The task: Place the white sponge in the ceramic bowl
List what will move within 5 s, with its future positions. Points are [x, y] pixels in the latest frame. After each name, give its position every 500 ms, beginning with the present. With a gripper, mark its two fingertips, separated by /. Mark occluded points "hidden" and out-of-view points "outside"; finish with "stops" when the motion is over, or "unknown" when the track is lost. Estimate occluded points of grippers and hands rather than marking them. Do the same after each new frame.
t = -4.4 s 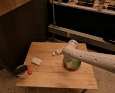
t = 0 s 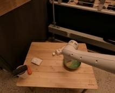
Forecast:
robot's right gripper: [67, 64]/[65, 56] [66, 62]/[65, 58] [67, 64]/[65, 56] [66, 66]/[62, 54] [58, 65]/[54, 53] [50, 64]/[46, 52] [44, 62]/[42, 51] [39, 65]/[37, 54] [38, 65]/[36, 55] [38, 65]/[37, 55] [37, 63]/[37, 57]

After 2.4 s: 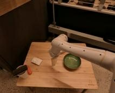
robot's right gripper: [52, 64]/[48, 53] [45, 62]/[42, 51] [40, 64]/[38, 53] [38, 65]/[36, 55] [38, 65]/[37, 55] [37, 63]/[37, 57] [37, 63]/[37, 57] [37, 63]/[36, 57] [37, 65]/[36, 56] [38, 66]/[37, 57] [39, 67]/[38, 58]

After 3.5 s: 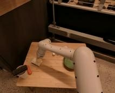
white sponge: [37, 62] [37, 61] [37, 60] [37, 60] [37, 59] [37, 58] [37, 57] [37, 57] [37, 56] [37, 55] [37, 55]
robot's right gripper: [37, 63]/[36, 57] [37, 65]/[36, 56] [38, 66]/[37, 57] [39, 67]/[38, 58] [39, 64]/[38, 60] [39, 63]/[38, 59] [38, 63]/[38, 59] [38, 62]/[37, 58] [38, 60]/[37, 56] [39, 58]/[38, 54] [41, 57]/[40, 53]

